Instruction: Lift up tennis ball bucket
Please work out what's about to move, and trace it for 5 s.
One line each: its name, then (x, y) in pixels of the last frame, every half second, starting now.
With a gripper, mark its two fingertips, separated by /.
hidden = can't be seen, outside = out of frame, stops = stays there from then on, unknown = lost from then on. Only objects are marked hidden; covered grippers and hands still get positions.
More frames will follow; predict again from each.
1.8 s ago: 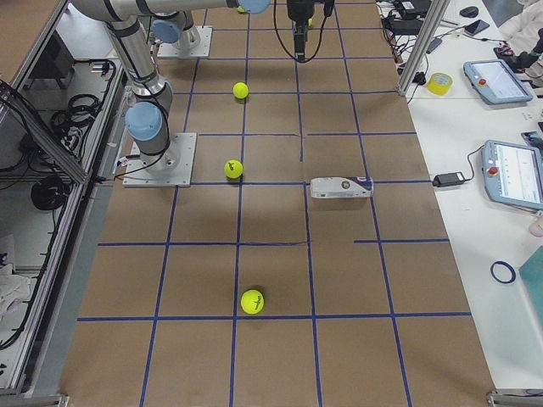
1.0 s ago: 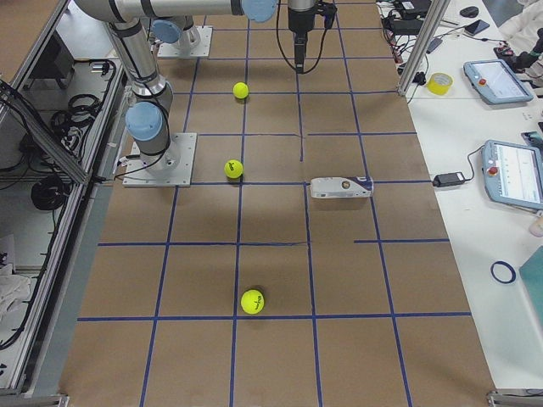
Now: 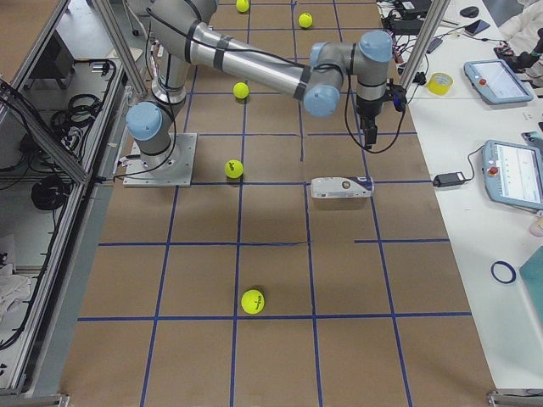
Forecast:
white tennis ball can: (341, 187) (341, 187) (341, 187) (341, 184) (342, 169) (344, 153) (343, 137) (335, 114) (328, 91) (320, 81) (314, 75)
robot's right gripper: (364, 130)/(368, 149) (375, 163)/(379, 182) (371, 173)/(375, 192) (365, 176)/(369, 195) (364, 178)/(367, 195) (367, 167)/(370, 183) (364, 118)/(372, 131) (341, 82)/(354, 90) (329, 70)/(344, 73) (311, 57)/(327, 57) (304, 59)/(319, 58)

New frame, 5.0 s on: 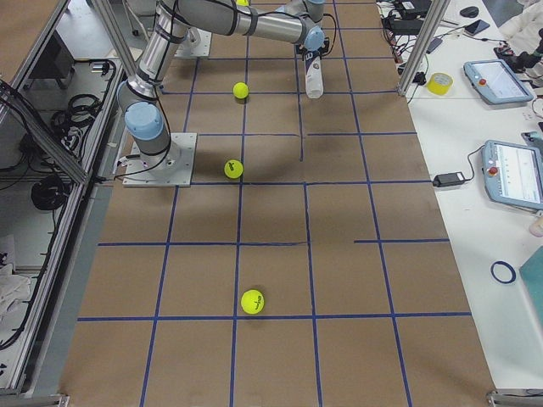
white tennis ball can: (314, 75) (312, 75) (310, 75) (310, 75) (310, 75) (310, 75) (310, 75) (311, 73) (316, 68) (320, 63) (322, 58)
robot's left gripper: outside outside outside outside/(299, 1) (303, 19)/(306, 21) (309, 38)/(310, 36) (307, 53)/(310, 50) (306, 61)/(309, 57) (308, 60)/(309, 58) (319, 50)/(319, 49) (323, 40)/(323, 41)
robot's right gripper: (304, 59)/(320, 58) (302, 59)/(317, 58) (300, 49)/(319, 50) (310, 54)/(330, 56) (312, 51)/(332, 59) (295, 41)/(315, 54) (293, 39)/(308, 54) (298, 43)/(307, 58) (298, 42)/(303, 58) stops

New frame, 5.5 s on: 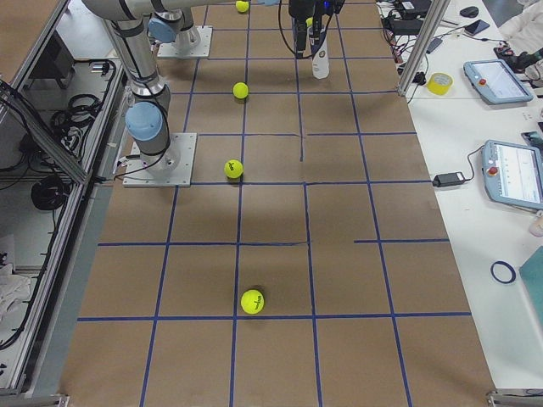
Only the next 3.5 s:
robot's left gripper: (317, 43)/(317, 44) (317, 41)/(317, 42) (315, 50)/(315, 50) (315, 49)/(314, 54) (316, 34)/(316, 45) (305, 8)/(305, 20) outside/(293, 1) outside

